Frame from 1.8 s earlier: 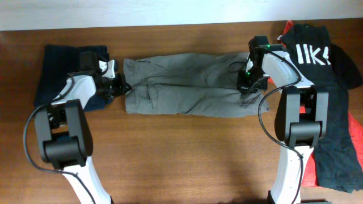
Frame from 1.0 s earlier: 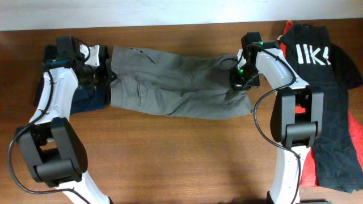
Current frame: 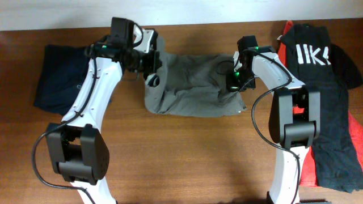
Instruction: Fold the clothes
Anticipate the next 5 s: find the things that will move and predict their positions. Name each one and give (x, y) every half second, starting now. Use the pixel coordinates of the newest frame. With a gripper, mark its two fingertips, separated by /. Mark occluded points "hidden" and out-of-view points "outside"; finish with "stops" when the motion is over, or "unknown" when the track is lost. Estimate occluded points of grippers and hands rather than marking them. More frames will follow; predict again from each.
grey trousers: (191, 83) (196, 83) (200, 84) (203, 85) (202, 86) (202, 86) (202, 86) (195, 84) (180, 77) (170, 71) (170, 71)
robot's left gripper: (162, 61)/(162, 61) (190, 61)/(190, 61) (209, 67)/(209, 67) (211, 66)/(224, 71) (209, 64)/(232, 72) (195, 48)/(220, 53) (148, 43)/(173, 44) (145, 42)/(170, 43) (126, 40)/(151, 38) (127, 42)/(152, 39) (168, 54)/(194, 64)
robot's right gripper: (230, 90)/(230, 90) (230, 90)/(230, 90) (228, 90)/(228, 90) (227, 90)/(227, 90) (244, 83)/(244, 83) (240, 74)/(256, 82) (223, 81)/(239, 87) (215, 89)/(215, 89) (184, 78)/(186, 80) (187, 60)/(205, 74) (257, 55)/(277, 70)

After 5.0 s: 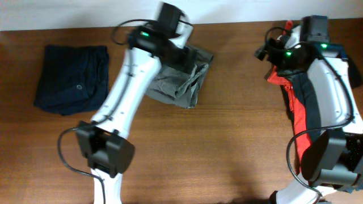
grey trousers: (170, 71) (170, 71) (170, 71) (170, 71) (168, 69) (152, 57) (127, 41) (93, 29) (34, 37) (31, 46) (45, 60)
robot's left gripper: (168, 54)/(194, 64) (182, 69)/(204, 82) (184, 71)/(204, 85) (182, 74)/(201, 88) (180, 73)/(195, 87) (184, 80)/(185, 80) (150, 29)/(151, 30) (93, 9)/(95, 10) (22, 17)/(25, 18) (11, 39)/(13, 39) (30, 48)/(32, 48)
robot's right gripper: (257, 55)/(277, 70) (266, 58)/(286, 73) (266, 59)/(287, 73) stops

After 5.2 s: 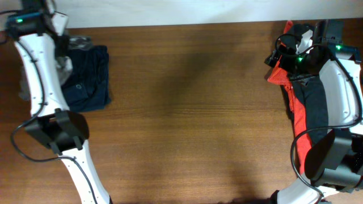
grey trousers: (51, 66) (71, 72) stops
robot's left gripper: (55, 48)/(56, 49) (79, 57)/(105, 67) (75, 51)/(95, 48) (47, 39)/(67, 36) (59, 71)/(82, 68) (35, 42)/(67, 40) (80, 41)/(113, 46) (89, 43)/(122, 49) stops
robot's right gripper: (265, 62)/(286, 75) (265, 62)/(286, 75) (265, 63)/(287, 76) (266, 64)/(288, 76) (267, 65)/(289, 76) (280, 36)/(307, 43) (247, 47)/(278, 41) (217, 61)/(246, 48) (219, 55)/(250, 41) (249, 50)/(290, 30) (259, 111)/(295, 101)

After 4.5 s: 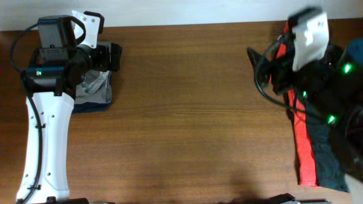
robot's left gripper: (89, 43)/(122, 49) (89, 43)/(121, 49) (89, 43)/(121, 49) (89, 43)/(121, 49) (89, 43)/(121, 49) (84, 44)/(118, 50) (92, 91)/(126, 98) (98, 118)/(131, 125) (98, 126)/(130, 132) stops
robot's right gripper: (249, 50)/(290, 30) (259, 111)/(295, 101) (247, 125)/(278, 115) (248, 127)/(277, 119) stops

